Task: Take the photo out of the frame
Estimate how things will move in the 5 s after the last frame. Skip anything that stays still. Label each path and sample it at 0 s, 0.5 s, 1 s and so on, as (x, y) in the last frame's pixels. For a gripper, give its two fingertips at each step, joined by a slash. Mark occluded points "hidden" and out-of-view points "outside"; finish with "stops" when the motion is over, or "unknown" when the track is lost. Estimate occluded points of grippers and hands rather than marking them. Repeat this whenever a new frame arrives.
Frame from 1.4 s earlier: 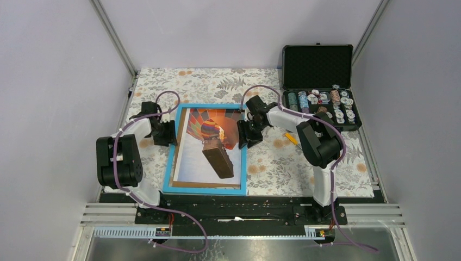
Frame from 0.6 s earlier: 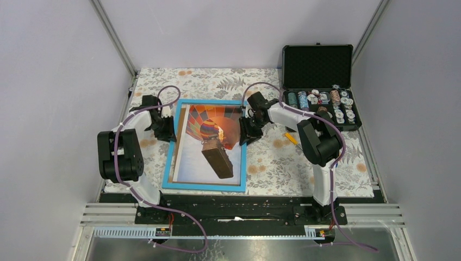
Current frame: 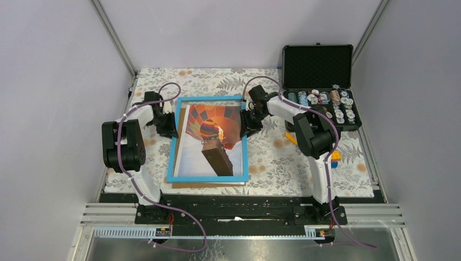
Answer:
blue picture frame: (209, 138) (209, 135) (209, 132) (209, 130) (209, 130) (209, 128) (209, 123) stops
hot-air balloon photo: (210, 143) (210, 142) (210, 141) (210, 140) (210, 140) (210, 138) (211, 133) stops
brown backing board: (208, 145) (208, 144) (209, 143) (209, 142) (209, 142) (209, 140) (210, 136) stops
robot's left gripper: (174, 137)/(178, 136) (174, 130)/(178, 130) (166, 119)/(182, 121) (199, 145)/(206, 163) (215, 157)/(217, 178) (214, 165)/(214, 186) (214, 152)/(219, 172) stops
robot's right gripper: (241, 137)/(246, 136) (240, 129)/(246, 129) (238, 126)/(252, 123) (245, 144)/(259, 143) (251, 159)/(264, 160) (250, 160)/(263, 161) (250, 161)/(261, 162) (254, 165)/(254, 165) (249, 165)/(249, 165) (247, 164)/(247, 164) (245, 165)/(245, 165)

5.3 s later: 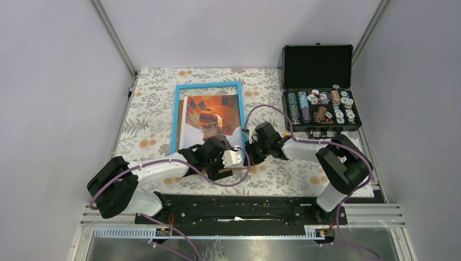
blue picture frame: (209, 121) (209, 121) (209, 121) (209, 120) (209, 120) (209, 118) (209, 115) stops
robot's left gripper: (214, 154)/(219, 173) (217, 149)/(223, 168) (216, 149)/(222, 168) (217, 148)/(222, 167) (216, 149)/(220, 169) (210, 145)/(216, 163) (207, 140)/(216, 156) (212, 134)/(219, 153) (219, 154)/(219, 169) stops
robot's right gripper: (244, 164)/(244, 164) (245, 163)/(245, 163) (246, 163)/(246, 163) (246, 163)/(246, 163) (246, 164)/(246, 164) (246, 164)/(246, 164) (246, 164)/(246, 164) (243, 162)/(248, 160) (245, 160)/(252, 158) (244, 164)/(252, 164) (243, 165)/(250, 166)

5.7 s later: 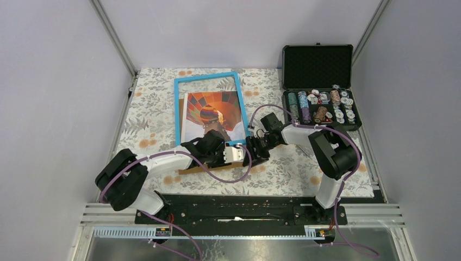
hot-air balloon photo: (212, 127) (213, 126) (214, 124) (214, 123) (214, 124) (214, 125) (214, 127) (214, 132) (214, 143) (221, 154) (221, 137)
robot's left gripper: (219, 154)/(220, 162) (221, 153)/(222, 160) (224, 151)/(225, 158) (225, 150)/(226, 157) (225, 148)/(226, 158) (220, 144)/(225, 162) (218, 155)/(221, 169) (219, 160)/(219, 160) (219, 169)/(219, 169) (220, 167)/(220, 167) (213, 147)/(213, 147)
robot's right gripper: (243, 165)/(250, 165) (245, 157)/(252, 158) (243, 156)/(249, 158) (246, 155)/(250, 155) (248, 151)/(248, 151) (246, 152)/(246, 152) (245, 154)/(245, 154) (244, 155)/(247, 157) (243, 149)/(250, 151) (248, 139)/(256, 138) (255, 133)/(266, 131)

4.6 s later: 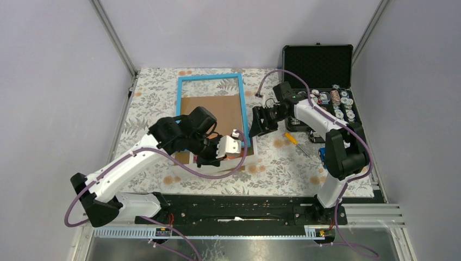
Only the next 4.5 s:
hot-air balloon photo: (222, 156) (221, 134) (220, 113) (207, 89) (199, 84) (206, 113) (210, 117) stops
robot's left gripper: (220, 165)/(220, 165) (211, 143)/(211, 143) (199, 93)/(199, 93) (181, 38)/(181, 38) (204, 101)/(204, 101) (210, 130)/(210, 130) (214, 136)/(214, 136) (214, 138)/(216, 153) (198, 119)/(208, 136) (149, 108)/(166, 110)
robot's right gripper: (249, 136)/(258, 135) (255, 132)/(267, 131) (258, 126)/(271, 124) (262, 122)/(275, 121) (262, 122)/(276, 122) (263, 123)/(276, 123) (263, 125)/(276, 125) (262, 126)/(275, 126) (265, 117)/(279, 114) (285, 121)/(303, 116)

